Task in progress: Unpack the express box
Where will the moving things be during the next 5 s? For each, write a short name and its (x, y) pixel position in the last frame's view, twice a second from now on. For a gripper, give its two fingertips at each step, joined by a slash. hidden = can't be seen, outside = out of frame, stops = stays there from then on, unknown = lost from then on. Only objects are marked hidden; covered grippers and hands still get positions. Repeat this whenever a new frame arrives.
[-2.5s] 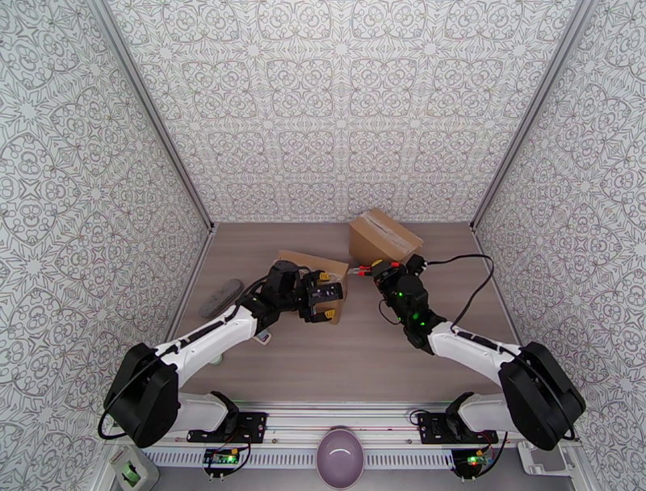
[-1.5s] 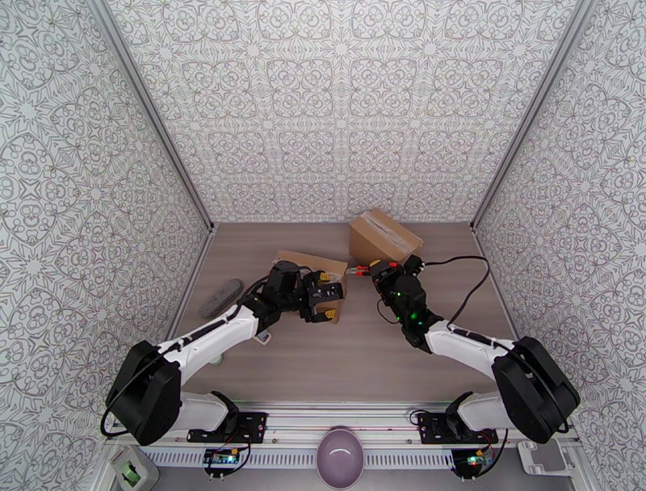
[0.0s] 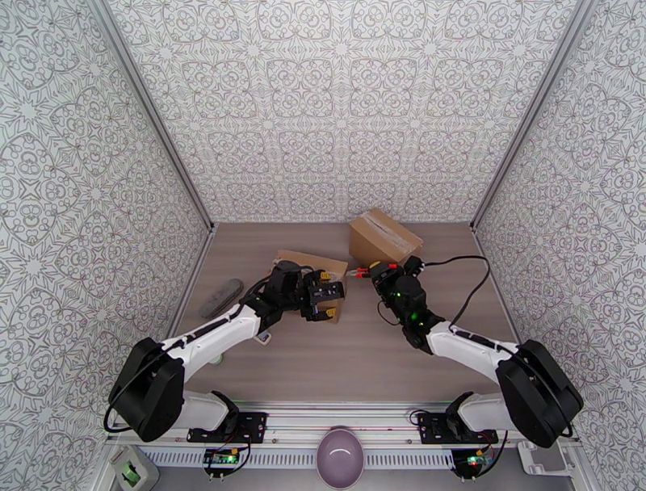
right gripper: (369, 266)/(372, 276) (368, 266)/(371, 276) (367, 266)/(370, 277) (366, 268)/(369, 278) (366, 272)/(369, 283) (365, 268)/(368, 279) (365, 262)/(368, 272) (365, 256)/(368, 266) stops

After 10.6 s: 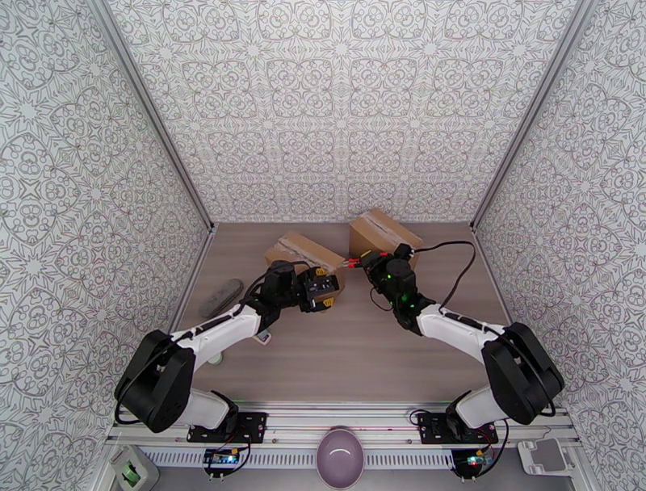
left gripper: (325, 271)/(333, 301) (326, 270)/(334, 294) (325, 269)/(334, 292) (325, 269)/(335, 290) stops

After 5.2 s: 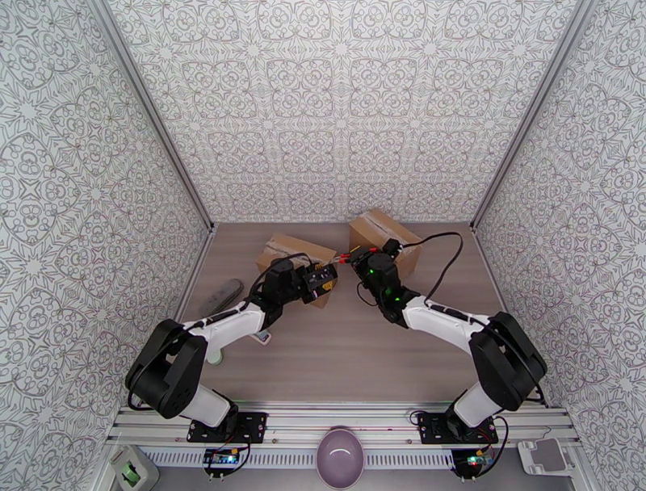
red and black utility knife: (354, 256) (353, 257) (362, 252) (370, 251) (375, 265) (372, 271) (371, 273) (371, 286) (372, 303) (372, 317) (372, 320)
left gripper: (323, 266)/(332, 285) (323, 265)/(332, 283) (323, 265)/(332, 285) (325, 265)/(335, 288) (337, 263)/(349, 295) (360, 265)/(368, 291) (364, 271)/(368, 286) (367, 286)/(370, 296) (371, 301)/(373, 311) (374, 313)/(375, 324) (364, 302)/(363, 323)
right gripper: (350, 251)/(353, 261) (349, 252)/(352, 262) (358, 246)/(361, 257) (366, 246)/(369, 257) (371, 261)/(375, 270) (373, 268)/(377, 278) (374, 268)/(377, 284) (385, 277)/(388, 294) (399, 289)/(403, 304) (407, 295)/(411, 310) (383, 271)/(384, 283)

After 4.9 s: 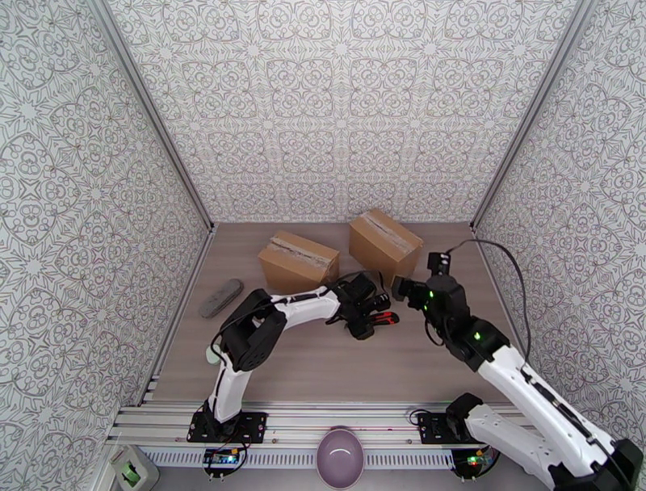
taped cardboard box: (299, 268) (299, 268) (303, 269) (313, 273) stops
left gripper: (371, 309)/(371, 332) (332, 276)/(329, 285) (292, 263)/(291, 270) (292, 255)/(292, 261) (311, 253)/(311, 259) (311, 260)/(310, 266) (312, 257)/(311, 263) (312, 258)/(312, 263) (313, 260)/(313, 265) (314, 261)/(313, 266) (306, 257)/(305, 263)
right gripper: (394, 283)/(395, 295) (341, 225)/(343, 234) (314, 244)/(317, 251) (316, 267)/(318, 274) (312, 269)/(313, 276) (316, 271)/(317, 278) (320, 270)/(321, 277) (321, 270)/(322, 277) (318, 272)/(319, 279) (314, 274)/(315, 281) (311, 274)/(312, 281)

